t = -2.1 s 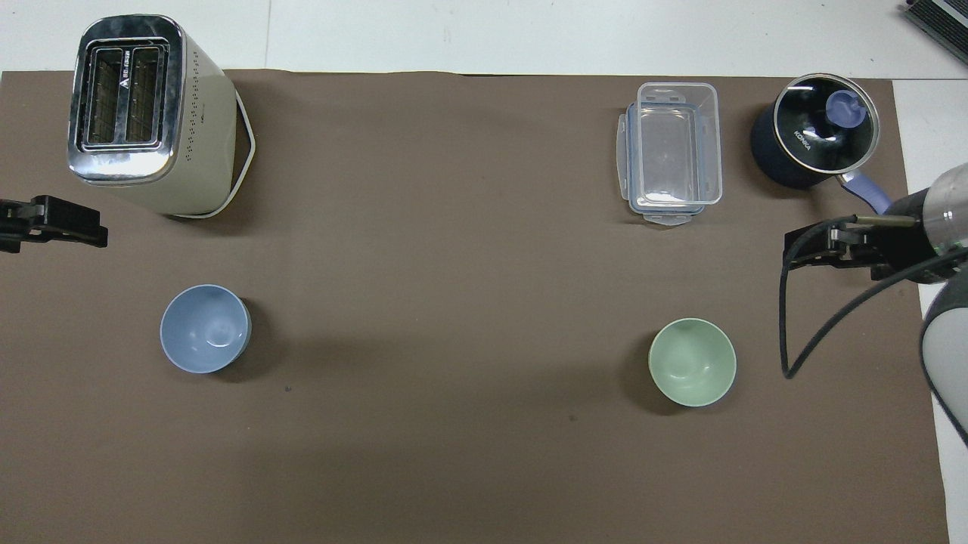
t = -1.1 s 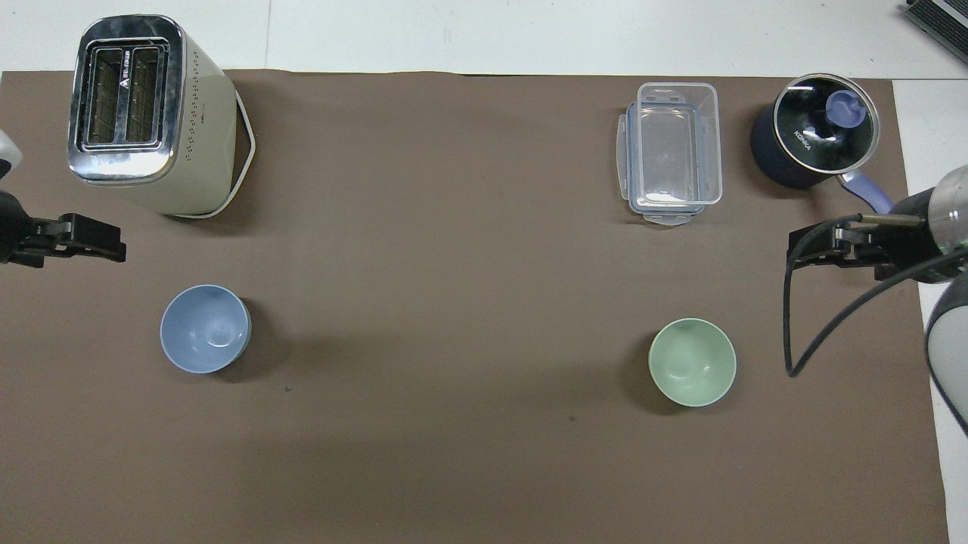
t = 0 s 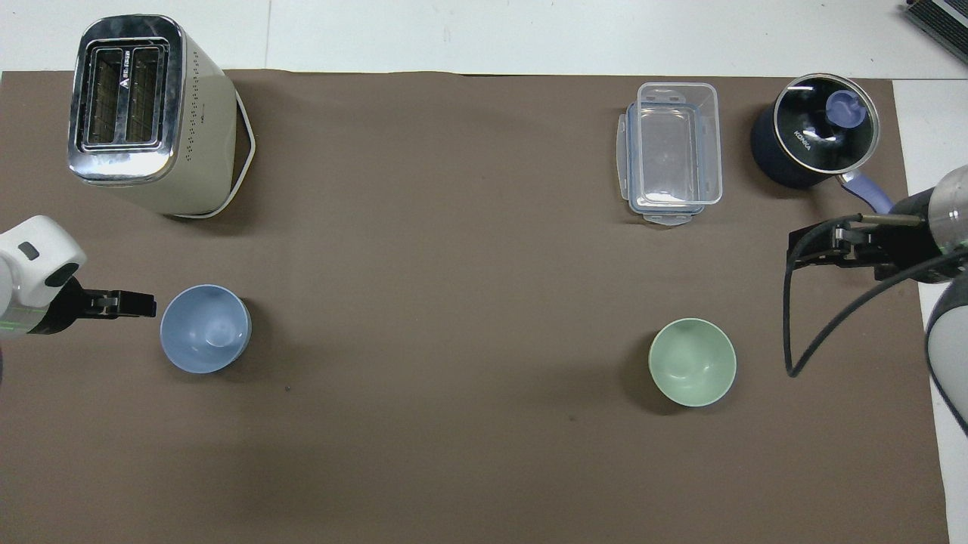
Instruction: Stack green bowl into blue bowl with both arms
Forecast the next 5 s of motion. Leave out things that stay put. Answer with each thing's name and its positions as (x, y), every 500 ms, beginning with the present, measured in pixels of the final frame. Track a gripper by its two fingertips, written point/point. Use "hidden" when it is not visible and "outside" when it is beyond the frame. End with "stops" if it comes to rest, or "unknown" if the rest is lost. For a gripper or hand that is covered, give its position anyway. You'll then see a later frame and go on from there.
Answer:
blue bowl: (206, 328) (206, 328) (206, 328) (201, 335) (177, 318) (139, 305) (205, 297) (331, 311) (392, 323) (456, 351) (476, 361)
robot's left gripper: (146, 306)/(82, 308) (183, 329)/(125, 331) (190, 336)/(140, 338) (169, 334)/(163, 334) (139, 319)/(136, 319) (95, 306)/(91, 306) (157, 299)/(153, 299) (275, 310)/(271, 311) (397, 341)/(394, 341) (441, 359)/(436, 360) (445, 328)/(397, 336)

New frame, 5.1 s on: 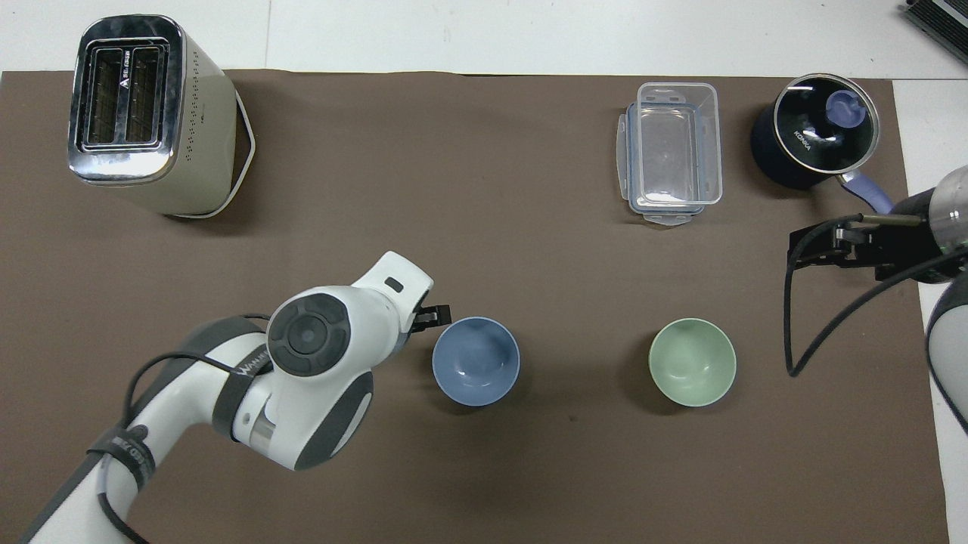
green bowl: (693, 363) (693, 363) (693, 363) (693, 363) (693, 363) (693, 363) (691, 361) (673, 351) (615, 344) (554, 345) (502, 351)
robot's left gripper: (431, 313)/(375, 323) (330, 262)/(270, 271) (211, 245)/(144, 251) (141, 228)/(68, 235) (86, 227)/(6, 236) (88, 229)/(8, 238) (89, 230)/(10, 238) (88, 231)/(7, 238) (71, 233)/outside stops
robot's right gripper: (878, 270)/(795, 260) (860, 278)/(783, 270) (825, 310)/(758, 304) (789, 335)/(730, 330) (774, 350)/(718, 347) (767, 357)/(715, 354) (745, 358)/(718, 357) (728, 349)/(725, 349) (662, 341)/(659, 341) (591, 348)/(588, 347) (541, 358)/(538, 358)

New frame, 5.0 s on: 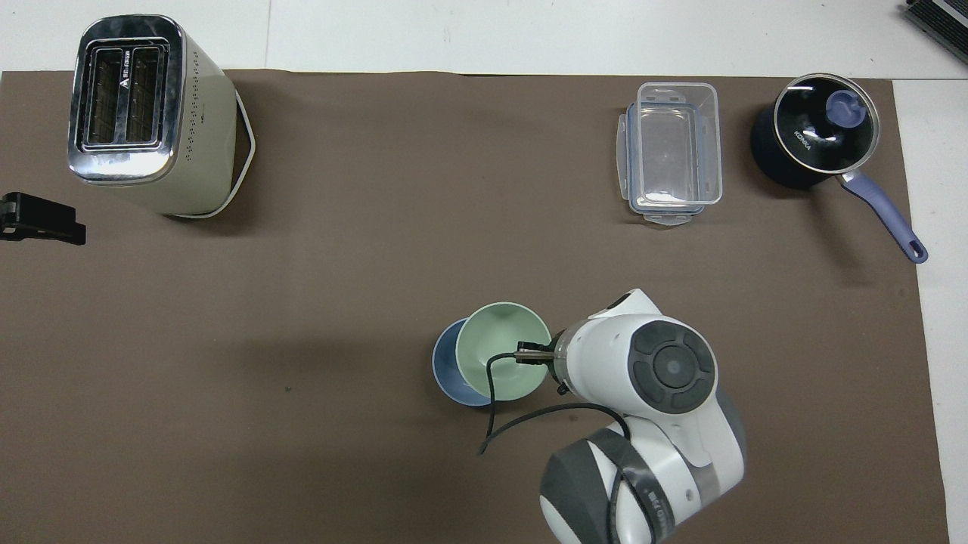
green bowl: (504, 351) (478, 366) stops
robot's right gripper: (542, 358)/(539, 358) (530, 367)/(527, 367) (530, 367)/(527, 367) (528, 364)/(523, 363) (542, 361)/(504, 357) (601, 335)/(541, 324) (750, 269)/(682, 253) (873, 253)/(788, 238) (918, 241)/(827, 227) (917, 261)/(826, 249) (913, 273)/(826, 263)

